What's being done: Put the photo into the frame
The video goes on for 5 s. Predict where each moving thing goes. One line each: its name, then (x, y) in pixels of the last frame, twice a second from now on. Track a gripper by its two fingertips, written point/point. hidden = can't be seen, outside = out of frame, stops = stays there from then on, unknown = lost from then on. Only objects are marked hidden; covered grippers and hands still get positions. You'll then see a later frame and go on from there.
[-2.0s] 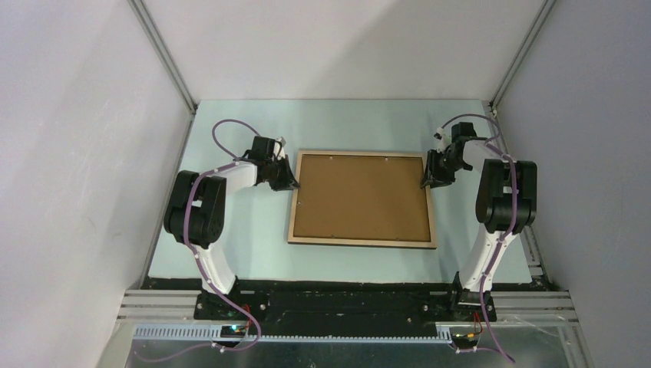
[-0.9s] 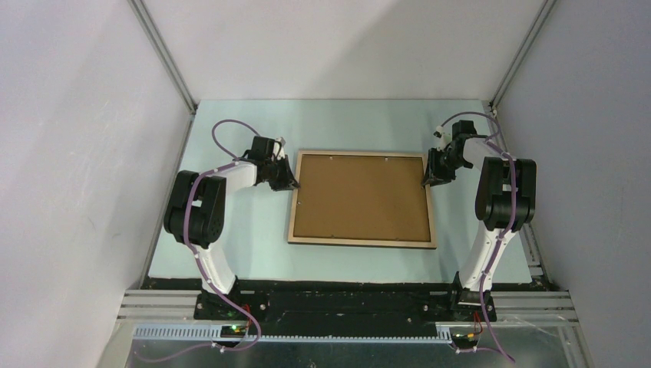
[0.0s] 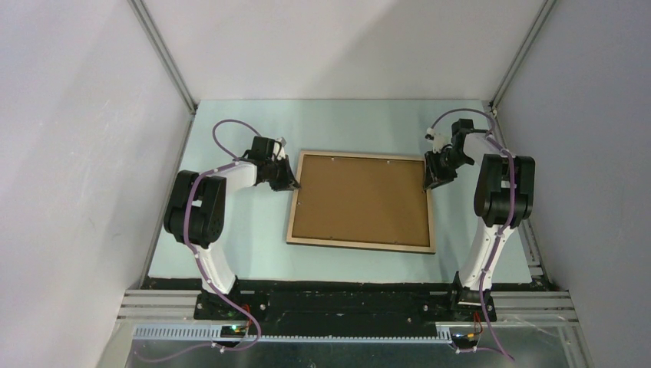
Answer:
robot's left gripper: (298, 188)/(298, 188) (298, 188)/(298, 188) (298, 188)/(298, 188) (298, 188)/(298, 188) (298, 188)/(298, 188) (298, 188)/(298, 188) (300, 187)/(300, 187) (297, 187)/(302, 185) (284, 182)/(305, 178) (267, 156)/(292, 158) (264, 162)/(288, 166)
robot's right gripper: (426, 188)/(430, 187) (425, 189)/(430, 188) (425, 189)/(430, 187) (423, 189)/(431, 185) (421, 188)/(431, 188) (425, 187)/(429, 187) (425, 174)/(428, 174) (424, 170)/(437, 171) (413, 179)/(429, 174) (382, 229)/(392, 212) (380, 244)/(386, 227)

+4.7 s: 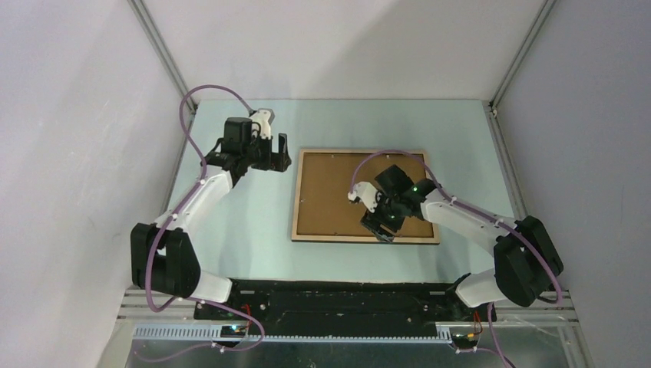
picture frame with landscape photo: (364, 194) (364, 194) (364, 194) (364, 192) (363, 187) (363, 180) (366, 175) stops
robot's left gripper: (264, 157)/(289, 161) (264, 162)/(289, 166) (265, 162)/(289, 167) (264, 162)/(289, 167) (261, 163)/(286, 173) (291, 169)/(307, 197) (326, 178)/(329, 209) (351, 173)/(350, 203) (365, 177)/(363, 196) (367, 182)/(366, 189) (365, 184)/(364, 191)
robot's right gripper: (379, 238)/(387, 220) (382, 245)/(387, 229) (384, 246)/(388, 234) (385, 241)/(386, 238) (385, 240)/(385, 236) (379, 216)/(380, 213) (380, 196)/(382, 194) (385, 190)/(387, 188) (387, 189)/(388, 187) (389, 189)/(390, 187) (393, 184)/(400, 175)

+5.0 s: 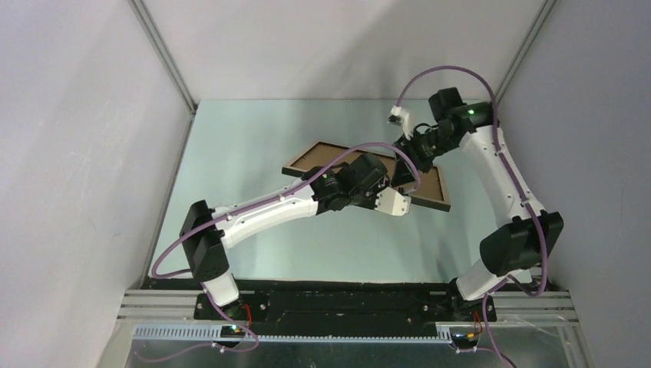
picture frame with landscape photo: (368, 176) (366, 176) (362, 177) (356, 179) (351, 181) (349, 183) (348, 183) (348, 184) (348, 178) (348, 181) (350, 183)
robot's left gripper: (365, 184)/(364, 191) (365, 179)/(365, 186) (367, 169)/(368, 176) (361, 158)/(363, 165) (358, 161)/(360, 168) (358, 164)/(359, 171) (355, 165)/(356, 172) (353, 166)/(353, 173) (351, 164)/(350, 171) (349, 165)/(348, 172) (346, 162)/(345, 174)
robot's right gripper: (393, 184)/(400, 175) (411, 159)/(432, 145) (430, 146)/(459, 137) (446, 135)/(474, 131) (435, 147)/(461, 135) (416, 168)/(436, 139) (405, 180)/(416, 150) (402, 180)/(408, 158) (402, 178)/(404, 171) stops

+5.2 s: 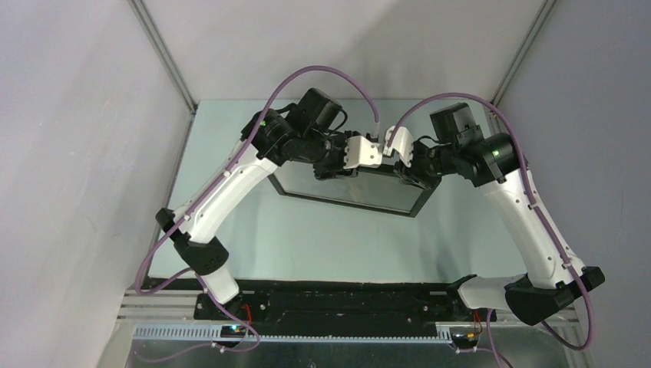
picture frame with landscape photo: (351, 184) (356, 175) (362, 163) (369, 154) (377, 151) (376, 158) (374, 164) (373, 169) (370, 172) (366, 171) (362, 171)
robot's left gripper: (346, 158)/(345, 176) (323, 117)/(333, 152) (285, 103)/(307, 134) (284, 112)/(307, 138) (286, 124)/(310, 145) (275, 139)/(303, 145) (294, 160)/(319, 159) (302, 171)/(325, 168) (305, 178)/(327, 173) (312, 180)/(333, 173) (308, 185)/(329, 178)
robot's right gripper: (400, 181)/(402, 174) (399, 176)/(400, 170) (398, 152)/(402, 148) (414, 137)/(419, 136) (421, 156)/(425, 157) (419, 176)/(422, 178) (416, 186)/(422, 189) (412, 193)/(422, 199) (405, 197)/(421, 205) (399, 193)/(416, 202) (390, 197)/(410, 201)

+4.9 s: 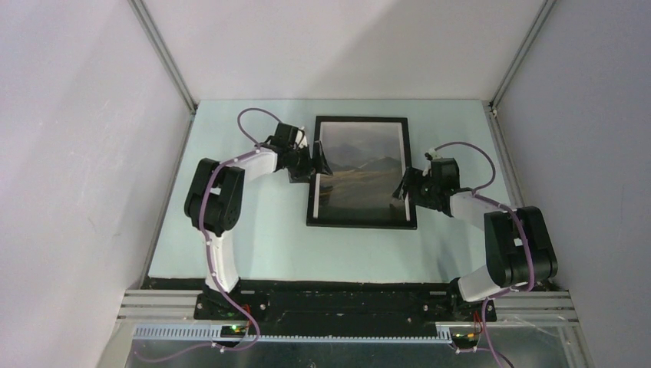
robot's left gripper: (311, 181)/(332, 174) (301, 194)/(323, 187) (305, 201)/(327, 194) (308, 205)/(330, 198) (304, 209)/(327, 202) (302, 208)/(325, 201) (302, 196)/(325, 189) (275, 169)/(298, 160) (224, 148)/(254, 141) (206, 157)/(237, 151) (212, 163)/(242, 158)
robot's right gripper: (393, 195)/(413, 200) (384, 201)/(404, 203) (388, 200)/(409, 202) (391, 199)/(412, 201) (388, 201)/(408, 203) (386, 203)/(406, 205) (399, 185)/(420, 189) (442, 162)/(466, 170) (462, 166)/(490, 174) (454, 171)/(481, 175) (454, 171)/(481, 173)

